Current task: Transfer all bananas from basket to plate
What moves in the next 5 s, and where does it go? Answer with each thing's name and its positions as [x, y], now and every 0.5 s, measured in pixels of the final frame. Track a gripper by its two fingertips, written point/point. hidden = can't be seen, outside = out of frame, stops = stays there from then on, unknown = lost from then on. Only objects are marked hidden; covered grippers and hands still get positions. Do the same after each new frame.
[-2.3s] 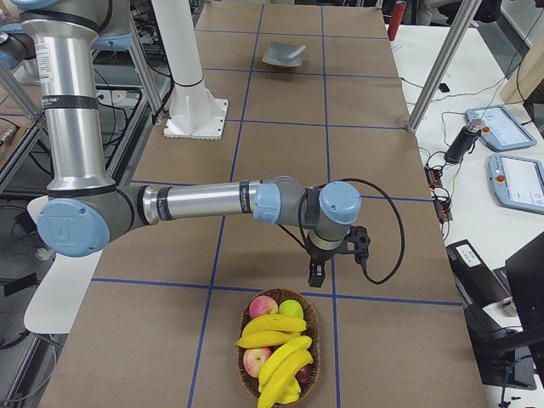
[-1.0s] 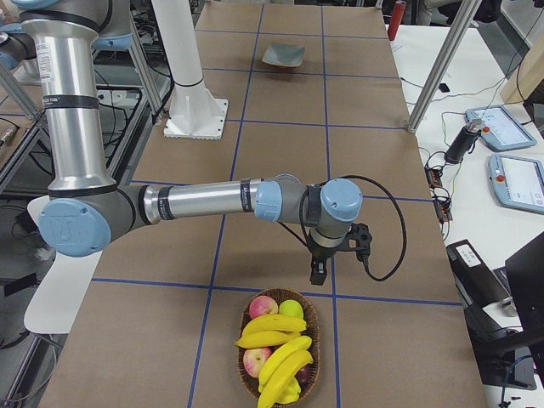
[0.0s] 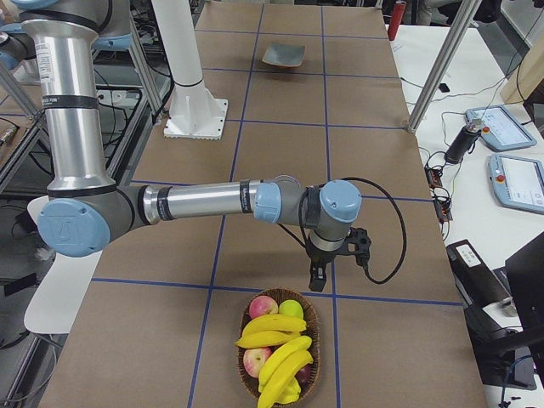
robot's right gripper: [313, 256]/[313, 286] [311, 271]/[313, 300] [307, 285]/[310, 314] [299, 293]/[303, 322] [293, 300]/[297, 328] [287, 306]/[290, 334] [282, 310]/[286, 336] [282, 313]/[284, 337] [283, 318]/[285, 339] [284, 319]/[286, 336] [285, 319]/[287, 333]

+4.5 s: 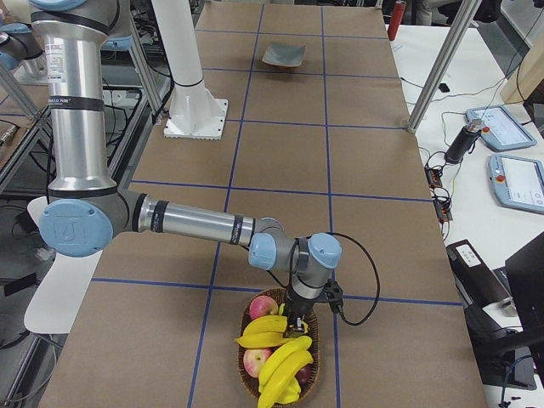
curved yellow banana: [274, 325] [275, 322] [276, 320] [276, 319] [275, 320] [276, 320] [276, 315] [275, 308] [277, 307] [279, 306] [282, 302]
robot's right gripper: [284, 319]/[286, 336] [285, 319]/[287, 333] [288, 315]/[290, 329] [288, 312]/[290, 326] [286, 315]/[288, 328] [287, 313]/[289, 327] [288, 311]/[289, 325] [287, 299]/[288, 313] [288, 298]/[289, 311] [292, 296]/[293, 310] [295, 294]/[297, 308]

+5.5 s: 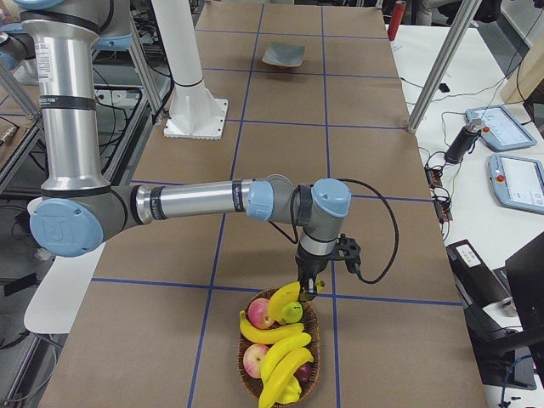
curved yellow banana: [286, 298] [305, 265] [319, 225] [330, 180] [329, 152] [327, 125] [323, 104] [314, 92] [313, 86] [316, 83] [318, 80]
robot's left gripper: outside outside outside outside/[315, 1] [320, 6]/[322, 6] [323, 22]/[326, 21] [324, 41]/[330, 41] [318, 52]/[324, 51] [310, 58]/[317, 57] [310, 61]/[321, 59] [316, 63]/[332, 59]
robot's right gripper: [300, 287]/[302, 300] [316, 257]/[317, 270] [335, 220]/[336, 233] [343, 173]/[341, 186] [336, 133]/[333, 145] [328, 109]/[324, 120] [322, 99]/[317, 109] [314, 89]/[308, 98] [311, 83]/[305, 91] [325, 73]/[320, 83] [330, 72]/[326, 82]

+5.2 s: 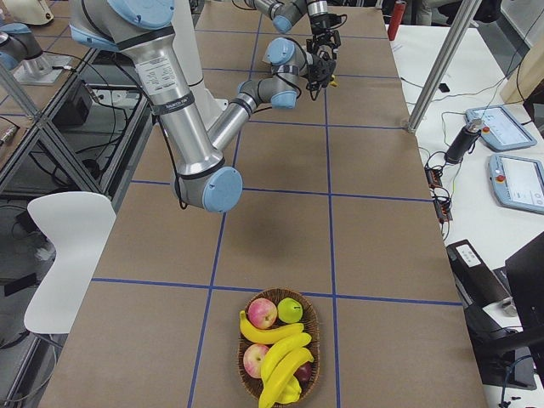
robot's left gripper: [317, 65]/[333, 60] [313, 73]/[331, 69] [310, 78]/[330, 73] [312, 79]/[332, 75] [312, 81]/[332, 77] [308, 86]/[328, 81] [308, 87]/[326, 83] [312, 88]/[321, 86] [312, 88]/[321, 86] [314, 89]/[323, 88] [323, 84]/[332, 82]
robot's right gripper: [331, 72]/[327, 83] [331, 72]/[327, 83] [332, 71]/[328, 82] [330, 72]/[327, 83] [325, 72]/[325, 83] [325, 72]/[325, 83] [325, 74]/[324, 85] [325, 73]/[324, 84] [324, 66]/[324, 88] [323, 63]/[322, 87] [331, 76]/[330, 101]

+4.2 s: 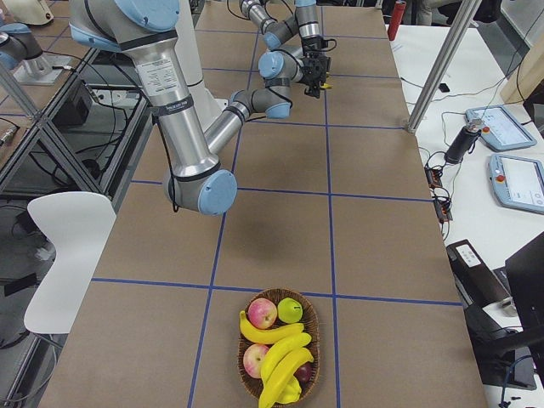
curved yellow banana: [315, 82] [320, 76] [321, 69] [310, 62] [299, 55] [289, 49] [286, 48] [285, 50] stops
robot's left gripper: [312, 88]/[321, 86] [318, 88]/[328, 86] [321, 79]/[329, 77] [312, 64]/[317, 63] [304, 55]/[304, 56] [299, 49]/[297, 52] [295, 47]/[293, 50] [293, 47]/[290, 52] [293, 45]/[287, 51] [293, 42]/[287, 47] [294, 41]/[289, 46]
robot's right gripper: [324, 64]/[323, 88] [324, 66]/[323, 90] [340, 92]/[339, 117] [355, 131]/[355, 156] [358, 160]/[362, 184] [350, 184]/[355, 208] [346, 189]/[351, 213] [346, 189]/[351, 213] [346, 191]/[350, 215] [342, 212]/[347, 236] [335, 257]/[347, 284]

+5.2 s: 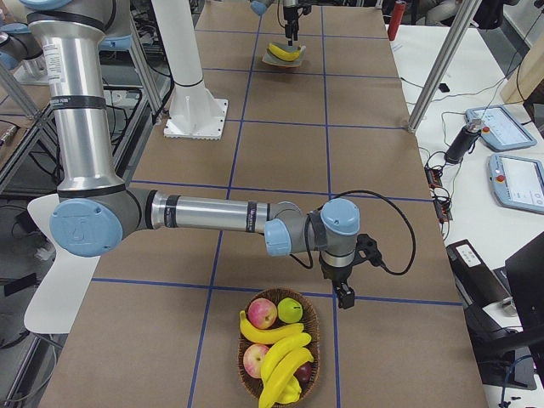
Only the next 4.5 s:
long yellow banana: [282, 376] [282, 376] [282, 376] [282, 376] [282, 376] [281, 377] [277, 377] [279, 378] [290, 369] [312, 349]
robot's right gripper: [328, 278]/[342, 304] [313, 309]/[328, 338] [307, 324]/[323, 356] [302, 333]/[316, 363] [297, 340]/[311, 370] [293, 347]/[304, 373] [291, 352]/[301, 374] [292, 357]/[298, 372] [301, 355]/[307, 370] [337, 316]/[345, 332]

